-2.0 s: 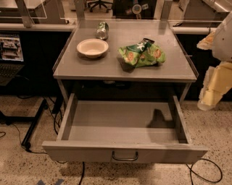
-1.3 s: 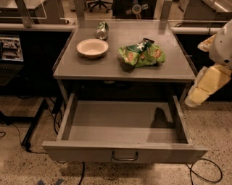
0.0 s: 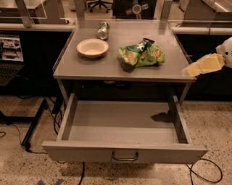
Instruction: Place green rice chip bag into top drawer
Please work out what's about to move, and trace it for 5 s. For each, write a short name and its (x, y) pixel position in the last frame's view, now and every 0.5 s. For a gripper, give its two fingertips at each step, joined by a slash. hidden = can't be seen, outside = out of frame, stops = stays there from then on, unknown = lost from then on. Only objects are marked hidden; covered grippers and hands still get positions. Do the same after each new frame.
green rice chip bag: (142, 55) (142, 55) (142, 55) (142, 55) (142, 55) (142, 54) (142, 53) (142, 52) (141, 51) (141, 49) (141, 48)
robot gripper with yellow fingers: (185, 74)/(184, 71) (171, 71)/(170, 69) (151, 66)/(152, 64) (138, 64)/(141, 61) (133, 64)/(137, 59) (134, 68)/(138, 59) (135, 73)/(140, 60) (136, 71)/(140, 61) (137, 69)/(140, 61) (142, 64)/(143, 61) (143, 63)/(144, 60)

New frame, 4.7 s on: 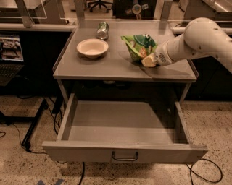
green rice chip bag: (141, 48) (141, 48) (143, 50) (147, 52) (151, 55) (154, 58) (161, 61) (165, 64) (162, 66) (155, 74) (153, 84)
robot gripper with yellow fingers: (143, 63)/(144, 60) (143, 63)/(144, 60) (146, 65)/(147, 62) (152, 68)/(152, 65) (158, 69)/(158, 66) (162, 70)/(162, 67) (169, 75)/(169, 72) (172, 80)/(172, 76) (169, 86)/(169, 82) (169, 88)/(170, 85) (171, 93)/(171, 89)

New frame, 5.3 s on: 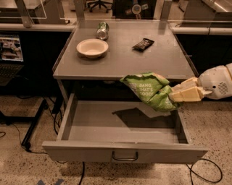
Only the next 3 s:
green rice chip bag: (151, 91) (145, 100) (139, 109) (142, 117) (142, 119) (142, 125) (141, 131)
robot gripper with yellow fingers: (170, 97)/(171, 91) (161, 103)/(161, 98) (153, 109)/(152, 105) (152, 116)/(152, 112) (153, 117)/(153, 113) (152, 121)/(152, 115) (150, 125)/(152, 116)

